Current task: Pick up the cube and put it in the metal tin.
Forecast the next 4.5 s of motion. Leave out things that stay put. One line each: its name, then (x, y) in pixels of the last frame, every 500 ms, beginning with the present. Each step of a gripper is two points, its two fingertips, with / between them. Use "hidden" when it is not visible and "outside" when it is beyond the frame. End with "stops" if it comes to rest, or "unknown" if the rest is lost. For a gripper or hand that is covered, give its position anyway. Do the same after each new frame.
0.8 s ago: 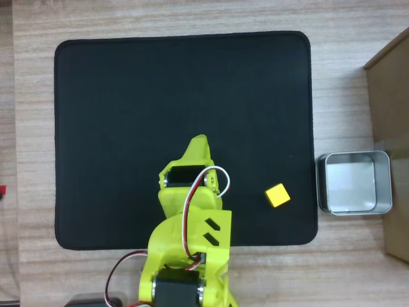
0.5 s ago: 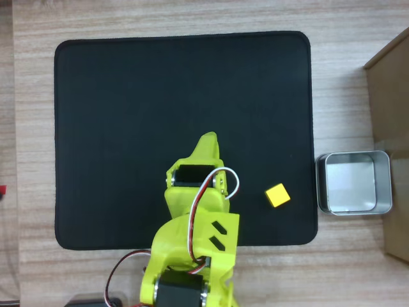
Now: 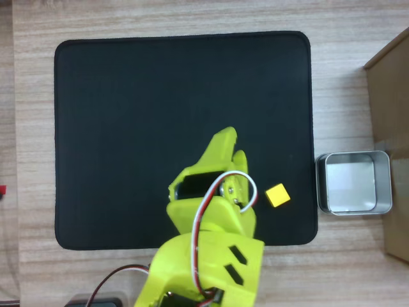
yellow cube: (277, 195) (277, 195) hidden hidden hidden hidden hidden hidden (345, 173) (345, 173)
gripper: (243, 152)/(239, 140) (272, 197)/(254, 161) (295, 212)/(273, 176) (291, 217)/(274, 191) (286, 207)/(281, 198) (306, 174)/(304, 163) (367, 192)/(368, 180) (361, 187)/(363, 160) (329, 154)/(333, 124) (197, 131)/(194, 116)

